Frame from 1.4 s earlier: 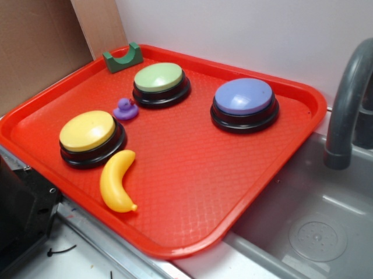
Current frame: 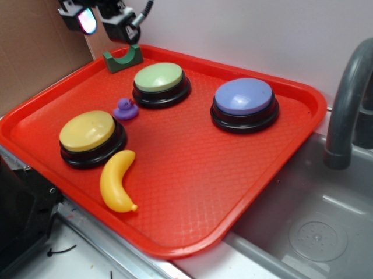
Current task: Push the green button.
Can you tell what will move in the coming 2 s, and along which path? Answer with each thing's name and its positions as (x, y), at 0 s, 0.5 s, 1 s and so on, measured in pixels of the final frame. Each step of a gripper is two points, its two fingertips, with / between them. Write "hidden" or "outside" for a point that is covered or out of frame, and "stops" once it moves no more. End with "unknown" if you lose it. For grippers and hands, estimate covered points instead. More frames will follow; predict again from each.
robot's right gripper: (104, 37)/(138, 45) (124, 73)/(156, 80) (144, 78)/(175, 86) (130, 65)/(161, 74) (105, 53)/(138, 62)

